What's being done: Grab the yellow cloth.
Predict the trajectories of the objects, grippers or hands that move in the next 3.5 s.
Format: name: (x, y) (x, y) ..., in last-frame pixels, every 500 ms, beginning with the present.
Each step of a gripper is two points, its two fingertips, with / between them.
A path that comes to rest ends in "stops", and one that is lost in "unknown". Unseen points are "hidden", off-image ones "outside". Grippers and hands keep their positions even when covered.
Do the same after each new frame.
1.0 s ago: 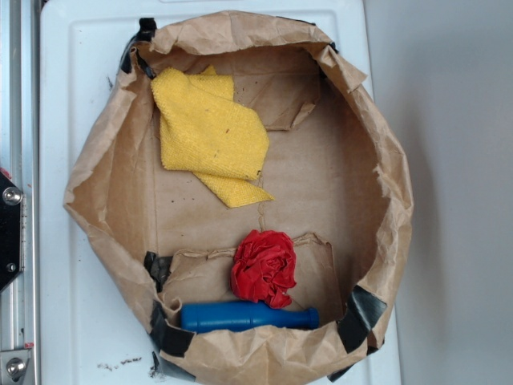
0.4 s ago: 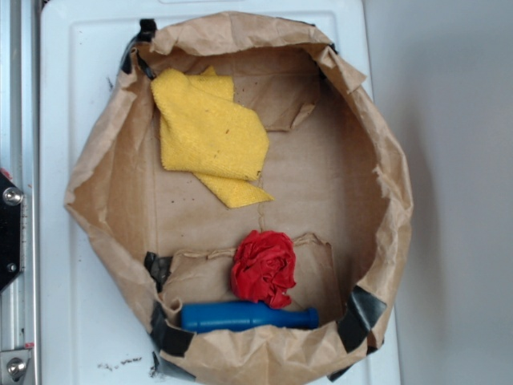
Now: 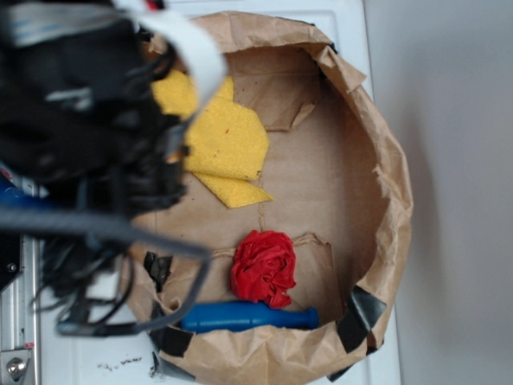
black robot gripper: (87, 132)/(144, 189) (168, 90)/(226, 149) (184, 81)/(242, 140) (182, 89)/(238, 145) (188, 99)/(240, 151) (188, 106)/(239, 155) (196, 111)/(236, 156) (205, 123)/(228, 150)

